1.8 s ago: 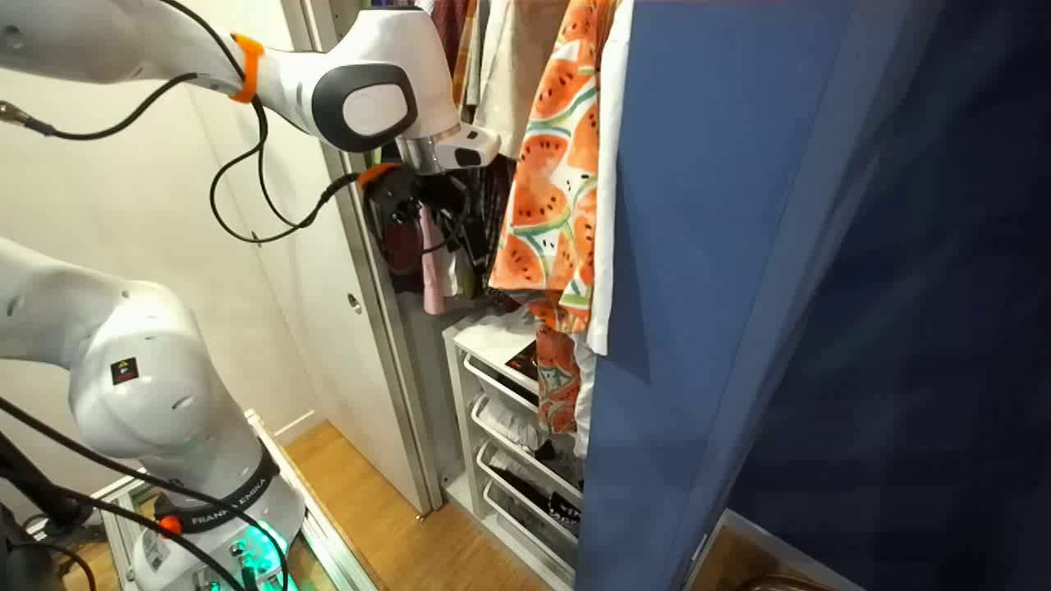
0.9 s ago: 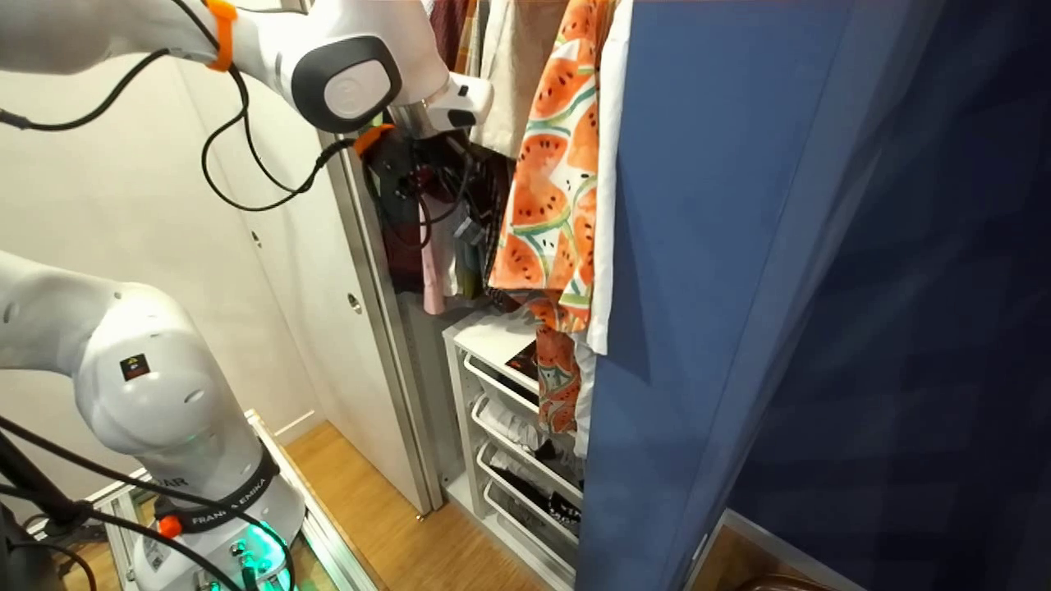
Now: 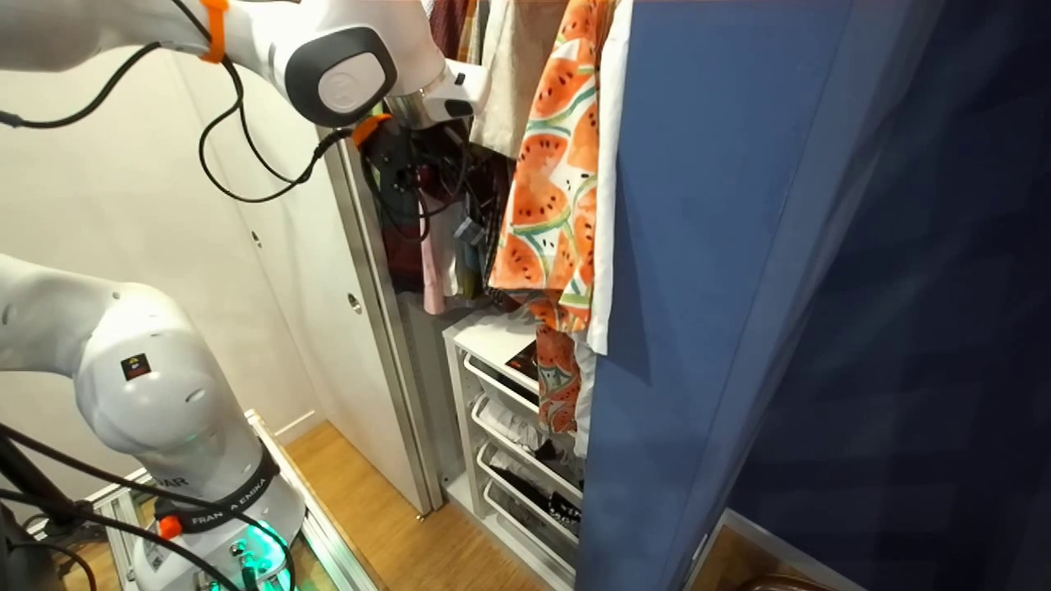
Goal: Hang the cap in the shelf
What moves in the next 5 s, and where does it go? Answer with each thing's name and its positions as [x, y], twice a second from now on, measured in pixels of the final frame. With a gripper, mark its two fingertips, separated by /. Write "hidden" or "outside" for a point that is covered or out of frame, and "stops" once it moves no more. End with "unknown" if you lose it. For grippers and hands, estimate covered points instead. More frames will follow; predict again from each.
black robot gripper: [491, 205]/[473, 192] [491, 151]/[471, 141] [465, 76]/[447, 69] [460, 62]/[442, 55] outside outside outside outside outside outside outside

